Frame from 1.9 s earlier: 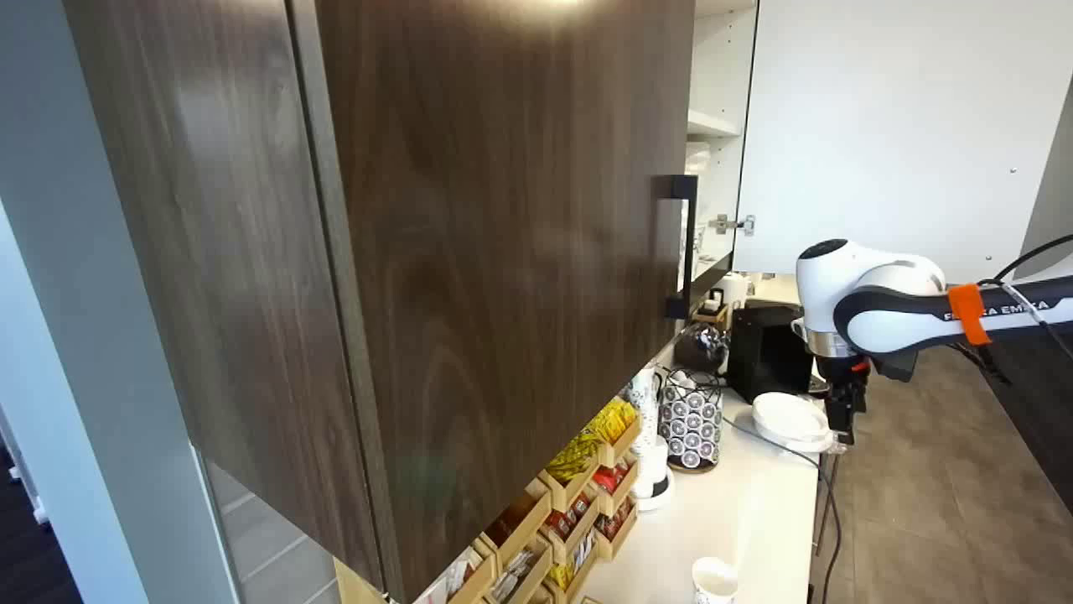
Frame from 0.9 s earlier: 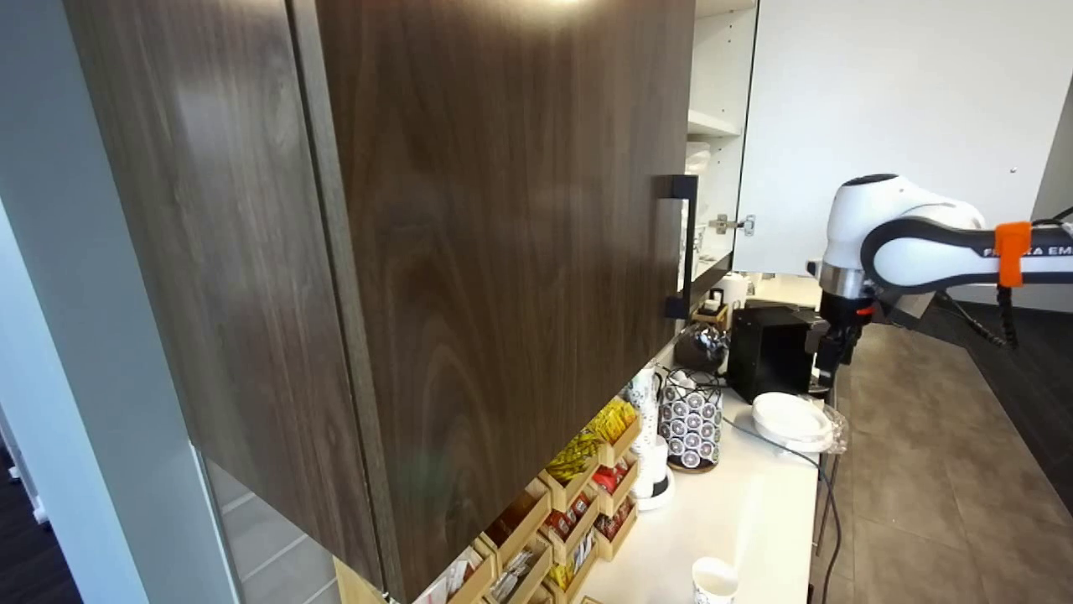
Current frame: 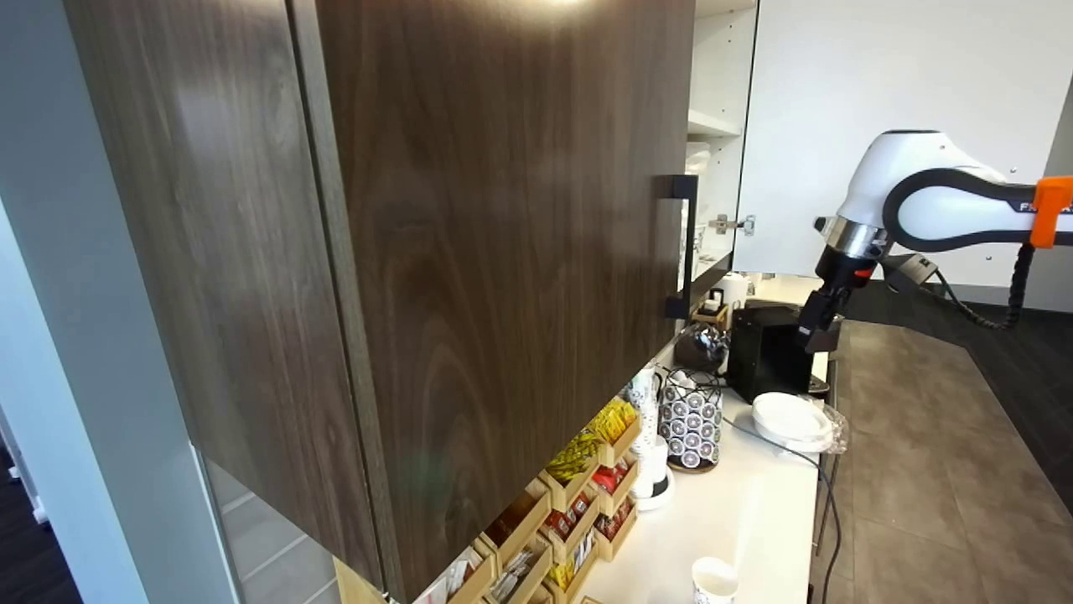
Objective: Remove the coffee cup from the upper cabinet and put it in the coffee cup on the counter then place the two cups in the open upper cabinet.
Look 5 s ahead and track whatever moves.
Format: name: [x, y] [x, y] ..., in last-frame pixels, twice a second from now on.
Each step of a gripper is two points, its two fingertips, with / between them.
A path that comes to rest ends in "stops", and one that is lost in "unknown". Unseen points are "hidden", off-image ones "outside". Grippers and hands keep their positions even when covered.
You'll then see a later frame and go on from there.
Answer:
patterned paper coffee cup: [689, 238] [689, 238] [689, 238] [689, 238] [689, 238] [689, 238] [689, 238] [696, 236] [717, 232] [751, 227] [789, 271]
gripper: [821, 329]/[802, 344] [786, 258]/[763, 259] [761, 237]/[735, 232] [758, 226]/[729, 218] [737, 226]/[704, 218] [719, 223]/[687, 216] [717, 233]/[697, 230] [713, 233]/[712, 233] [720, 215]/[719, 214] [764, 215]/[763, 214] [809, 251]/[809, 250]

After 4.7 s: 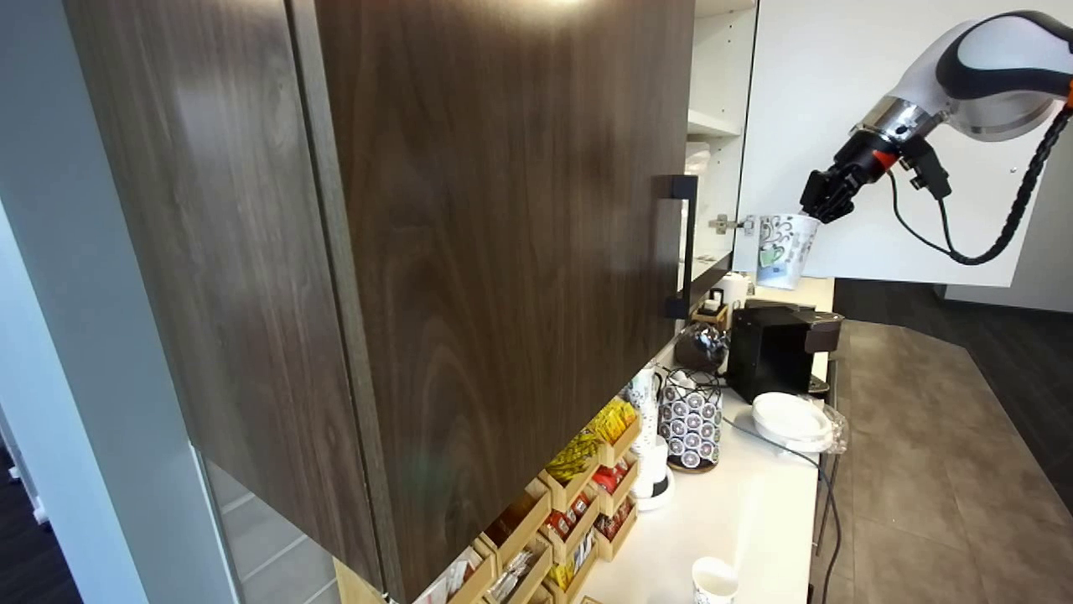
patterned paper coffee cup: [785, 250] [793, 289] [801, 328] [796, 372] [774, 423] [770, 457] [770, 470] [746, 507] [730, 528] [721, 536] [719, 546]
gripper: [793, 235]/[792, 235] [810, 253]/[809, 252] [806, 276]/[805, 276] [797, 347]/[797, 347] [772, 398]/[771, 398] [771, 427]/[771, 428] [770, 442]/[770, 443] [745, 480]/[744, 480] [729, 502]/[729, 503] [719, 506]/[718, 507] [719, 520]/[719, 521]

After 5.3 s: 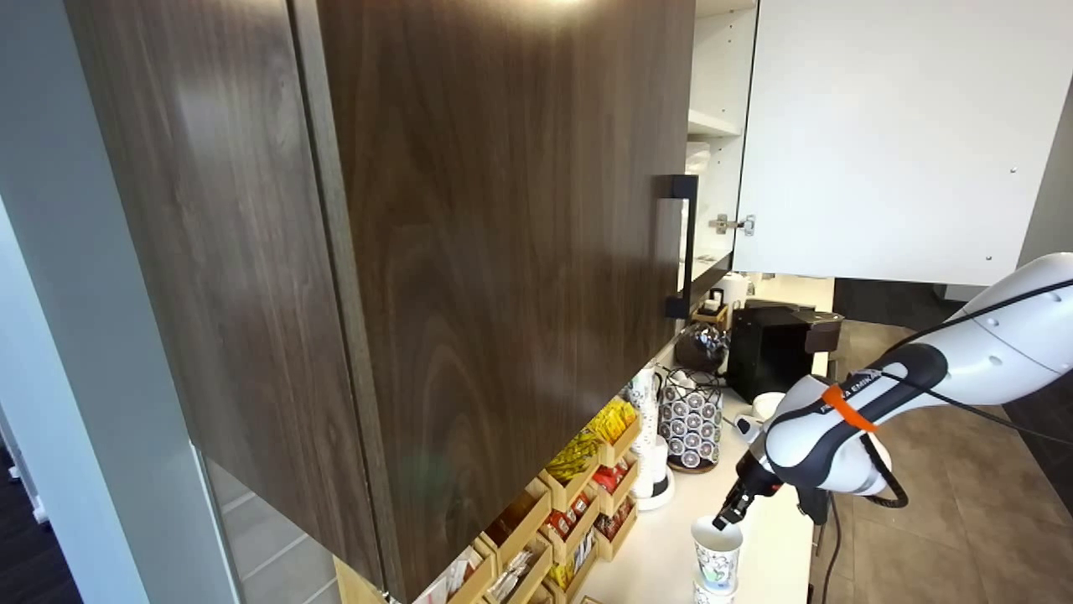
patterned paper coffee cup: [718, 554] [718, 554] [718, 554] [715, 580] [714, 587] [714, 587] [714, 587] [714, 587] [713, 585] [709, 573] [709, 533]
patterned paper coffee cup: [714, 592] [714, 592] [714, 592] [714, 592] [714, 592] [714, 592] [714, 592] [714, 592] [713, 590] [709, 577] [708, 537]
gripper: [717, 526]/[717, 527] [717, 528]/[717, 529] [716, 525]/[716, 526] [718, 529]/[717, 535] [721, 524]/[716, 541] [725, 523]/[718, 543] [738, 540]/[725, 563] [731, 546]/[715, 567] [727, 565]/[717, 576] [716, 560]/[715, 561] [706, 516]/[705, 516]

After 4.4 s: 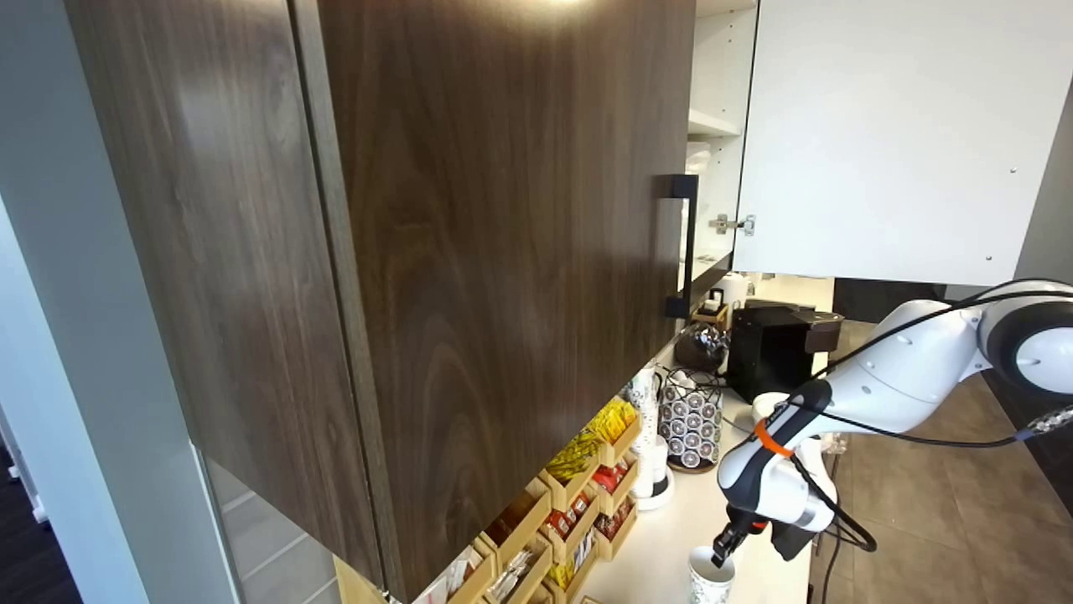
patterned paper coffee cup: [709, 581] [709, 541] [709, 501] [709, 467] [708, 428] [709, 386] [710, 368] [711, 353] [715, 338] [726, 321] [736, 290]
patterned paper coffee cup: [709, 586] [709, 545] [708, 505] [707, 471] [706, 432] [707, 389] [709, 371] [709, 356] [713, 342] [725, 324] [734, 293]
gripper: [718, 564]/[716, 566] [708, 529]/[707, 530] [713, 467]/[711, 467] [724, 457]/[723, 458] [718, 418]/[717, 418] [721, 369]/[720, 370] [724, 352]/[723, 353] [724, 340]/[723, 340] [728, 323]/[727, 324] [739, 305]/[738, 305] [752, 272]/[751, 272]

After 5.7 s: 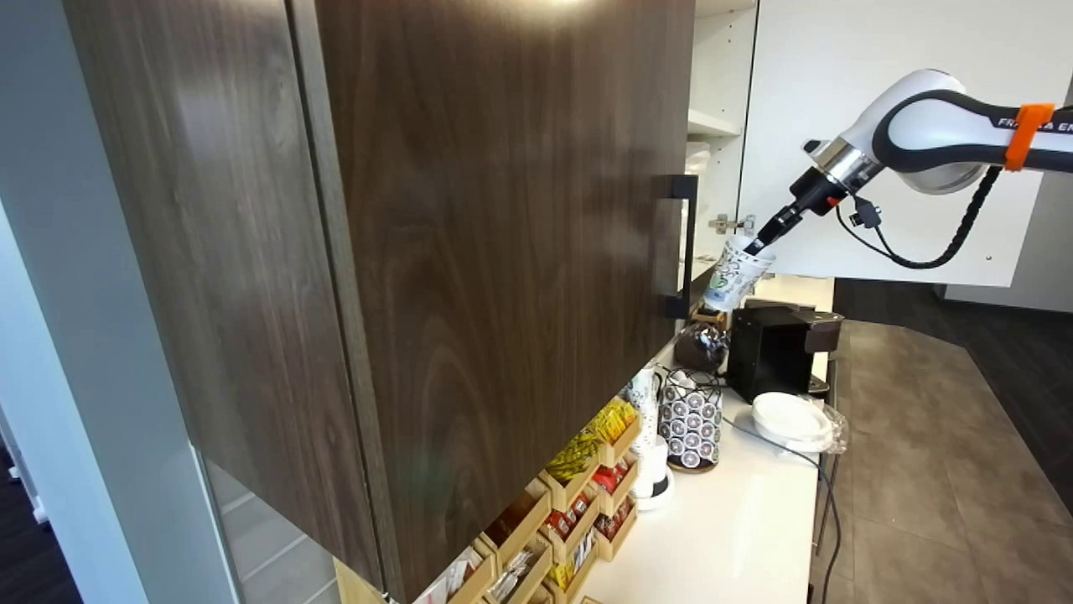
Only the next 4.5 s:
patterned paper coffee cup: [734, 273] [722, 239] [701, 234] [688, 237] [682, 237] [677, 240] stops
patterned paper coffee cup: [733, 277] [720, 242] [700, 238] [686, 240] [681, 241] stops
gripper: [749, 256]/[748, 256] [736, 218]/[735, 218] [710, 226]/[709, 226] [697, 228]/[696, 227] [695, 232]/[693, 231] [696, 233]/[683, 232] [705, 224]/[678, 220] [713, 197]/[688, 195] [733, 173]/[713, 170] [757, 172]/[743, 170]

